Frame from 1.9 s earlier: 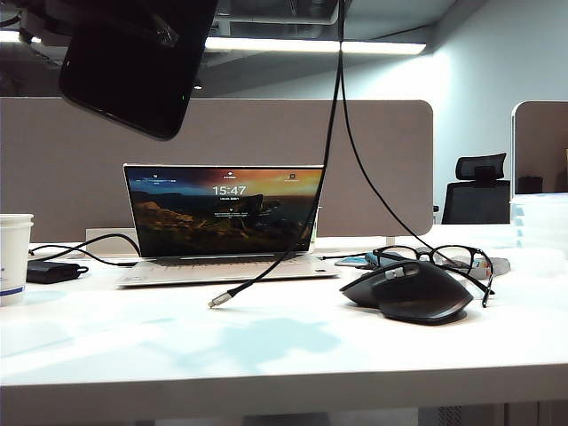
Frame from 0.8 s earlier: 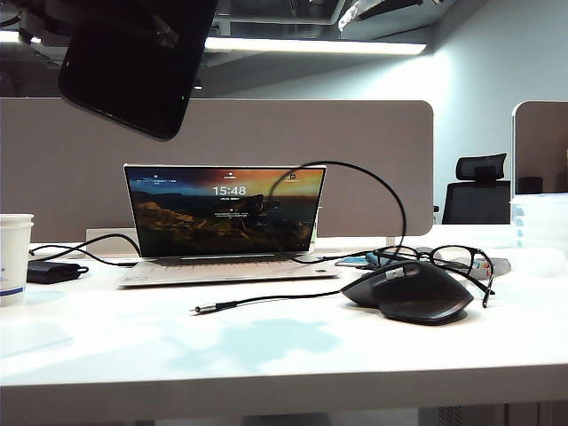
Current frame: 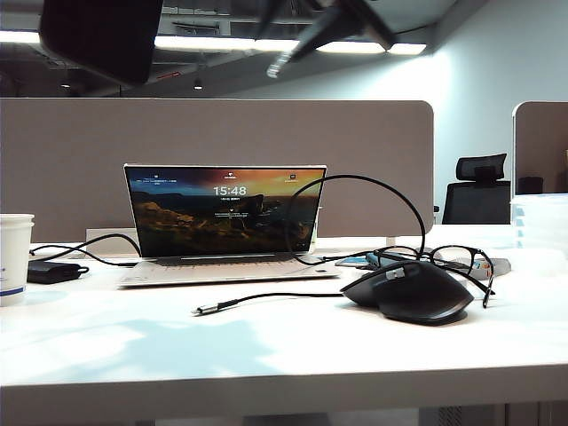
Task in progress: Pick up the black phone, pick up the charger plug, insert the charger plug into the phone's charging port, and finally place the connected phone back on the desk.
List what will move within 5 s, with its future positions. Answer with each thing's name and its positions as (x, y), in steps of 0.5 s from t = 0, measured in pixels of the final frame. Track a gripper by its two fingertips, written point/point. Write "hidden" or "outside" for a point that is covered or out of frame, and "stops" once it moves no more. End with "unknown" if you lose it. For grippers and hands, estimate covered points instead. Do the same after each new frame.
black phone: (105, 20) (79, 9) (71, 6) (77, 3) (75, 2) hidden hidden hidden hidden hidden hidden
silver charger plug with black cable: (208, 310) (208, 310) (208, 310) (208, 310) (208, 310) (208, 310) (208, 310) (217, 309) (221, 310) (233, 309) (226, 308)
robot's right gripper: (247, 48)/(271, 70) (196, 35)/(249, 90) (207, 72)/(209, 74) (206, 180)/(208, 181) (208, 178)/(210, 179) (166, 204)/(208, 235) (186, 265)/(222, 287) (206, 283)/(238, 301) (219, 307)/(231, 314) (229, 310)/(234, 312) (255, 267)/(258, 268)

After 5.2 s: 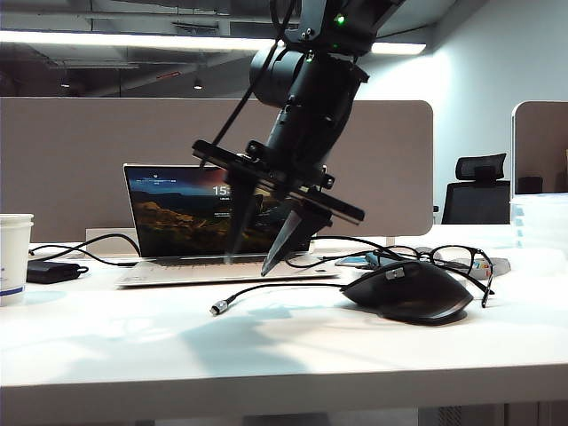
robot's right gripper: (228, 263)/(261, 275) (212, 271)/(253, 286) (205, 297)/(245, 309) (223, 306)/(226, 307) (237, 284)/(240, 285) (217, 241)/(251, 255) (212, 279)/(249, 289) (211, 287)/(247, 295) (189, 242)/(220, 249) (205, 277)/(245, 280) (207, 283)/(246, 287)

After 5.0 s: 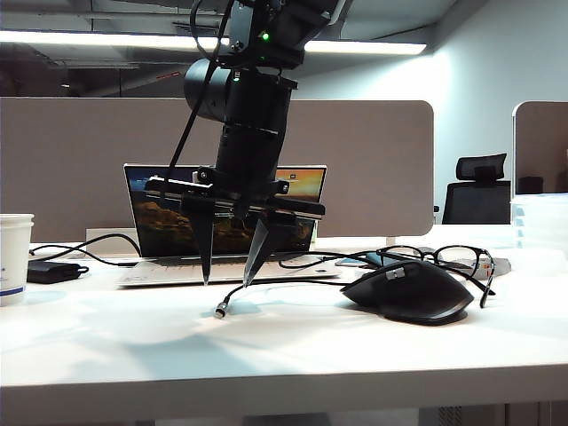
silver charger plug with black cable: (222, 310) (222, 310) (219, 312) (224, 316) (224, 316) (224, 316) (224, 316) (226, 316) (232, 315) (248, 265) (237, 316)
robot's right gripper: (207, 283)/(246, 286) (206, 309)/(240, 312) (215, 310)/(221, 311) (231, 249)/(234, 250) (201, 229)/(218, 240) (188, 255)/(250, 265) (194, 296)/(253, 296) (194, 313)/(245, 311) (225, 315)/(230, 314) (253, 200)/(256, 201) (222, 210)/(253, 216)

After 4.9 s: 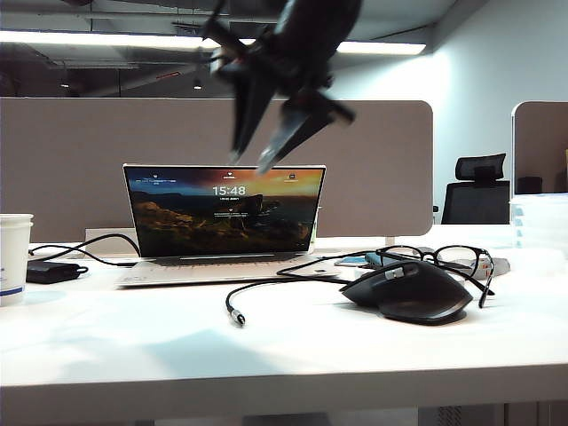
black phone: (76, 1) (76, 1) (76, 1) (76, 1) (76, 1) (76, 1) (76, 1) (75, 3) (125, 6) (195, 3) hidden
silver charger plug with black cable: (237, 316) (237, 316) (237, 316) (237, 316) (237, 316) (238, 317) (248, 243) (279, 94) hidden hidden hidden
robot's right gripper: (231, 165)/(257, 177) (214, 275)/(262, 273) (208, 302)/(248, 300) (217, 318)/(257, 313) (236, 321)/(244, 320) (237, 319)/(242, 318) (246, 241)/(251, 241) (281, 88)/(285, 90) outside outside outside

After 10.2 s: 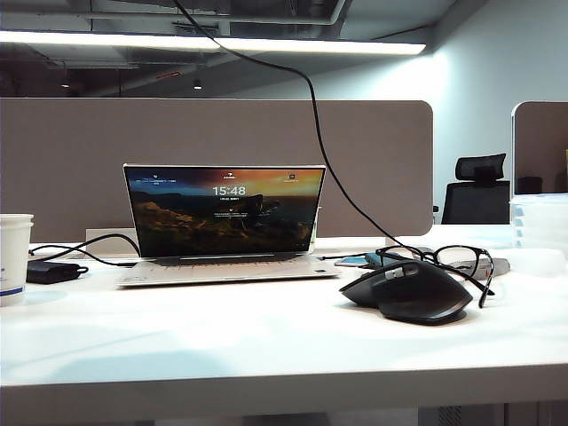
black phone: hidden hidden hidden hidden hidden (208, 182) (219, 272) (263, 311) stops
robot's left gripper: outside outside outside outside outside (224, 220)/(228, 215) (234, 274)/(238, 270) (193, 267)/(237, 232) (71, 26)/(74, 25) outside outside
robot's right gripper: outside outside outside outside outside outside outside outside outside (479, 6)/(481, 7) (526, 83)/(529, 83)

